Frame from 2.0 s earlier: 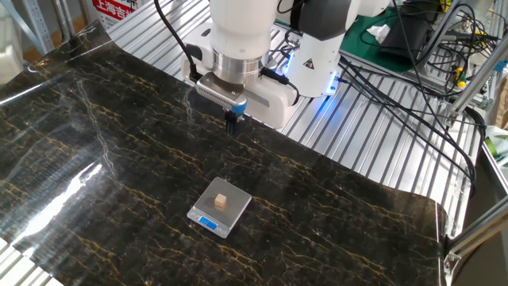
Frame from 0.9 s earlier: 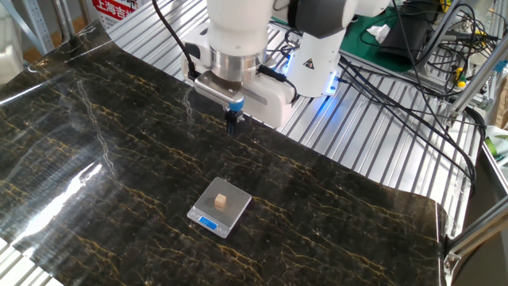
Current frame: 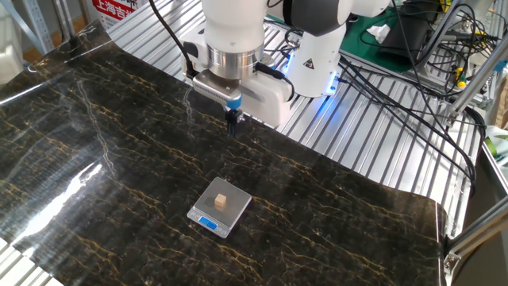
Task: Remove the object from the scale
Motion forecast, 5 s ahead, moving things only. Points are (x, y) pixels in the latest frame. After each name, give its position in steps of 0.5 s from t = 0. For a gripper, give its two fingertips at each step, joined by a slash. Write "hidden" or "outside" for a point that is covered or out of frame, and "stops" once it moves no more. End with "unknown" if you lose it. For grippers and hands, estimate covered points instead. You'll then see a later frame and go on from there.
gripper: (234, 133)/(234, 133) (234, 133)/(234, 133) (233, 135)/(233, 135) (233, 139)/(233, 139) (232, 149)/(232, 149) (232, 159)/(232, 159) (230, 165)/(230, 165) (227, 170)/(227, 170) (227, 175)/(227, 175) stops

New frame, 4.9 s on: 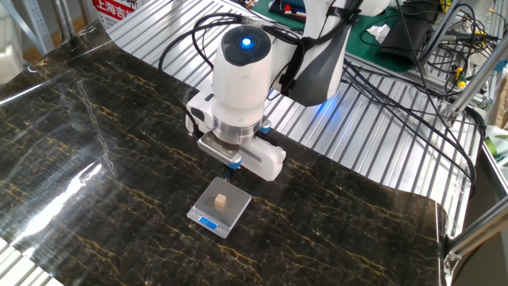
gripper: (229, 175)/(229, 175) (229, 175)/(229, 175) (230, 176)/(230, 176) (229, 183)/(229, 183) (225, 198)/(225, 198) (216, 202)/(216, 202) (219, 198)/(219, 198) stops

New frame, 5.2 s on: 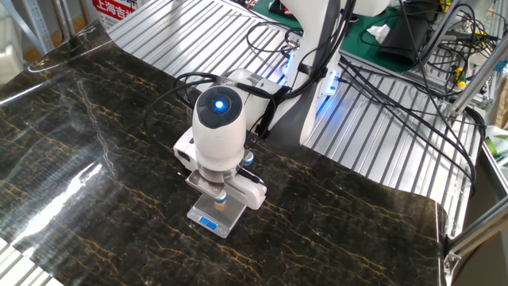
gripper: (220, 198)/(220, 198) (220, 198)/(220, 198) (220, 198)/(220, 198) (220, 198)/(220, 198) (206, 189)/(235, 207) stops

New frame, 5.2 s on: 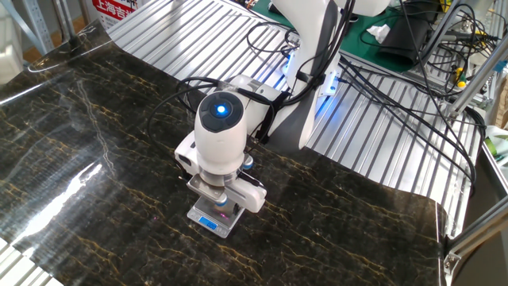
gripper: (205, 192)/(234, 210) (205, 192)/(234, 210) (205, 192)/(234, 210) (205, 192)/(234, 210) (220, 198)/(224, 201) (221, 198)/(225, 201) (220, 197)/(225, 200) (220, 197)/(225, 200) (216, 201)/(221, 204) (211, 210)/(215, 213) (204, 218)/(209, 221)

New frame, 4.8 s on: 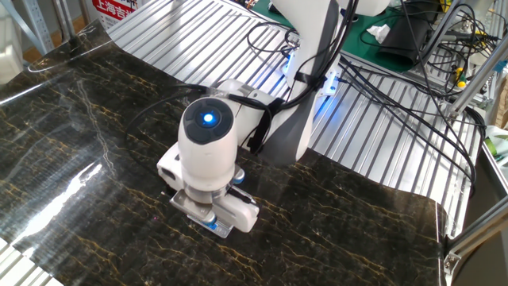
gripper: (205, 217)/(210, 220) (202, 222)/(207, 225) (199, 227)/(204, 230) (195, 233)/(200, 236) (195, 234)/(200, 237) (195, 235)/(200, 238) (195, 235)/(200, 238) (195, 235)/(200, 238) (195, 235)/(200, 239) (195, 235)/(200, 239) (183, 227)/(213, 247)

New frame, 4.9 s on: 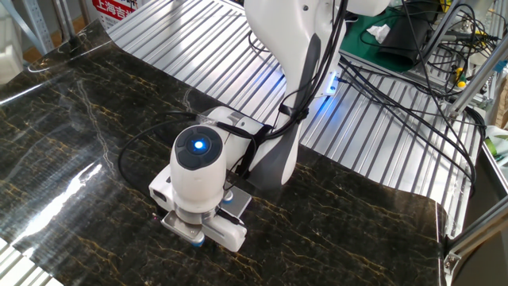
gripper: (187, 230)/(208, 244) (182, 224)/(213, 244) (187, 212)/(219, 232) (188, 211)/(220, 230) (188, 211)/(220, 230) (188, 211)/(220, 230) (208, 207)/(208, 207) (207, 190)/(207, 190) (200, 171)/(200, 171) (197, 151)/(197, 151) (200, 146)/(200, 146)

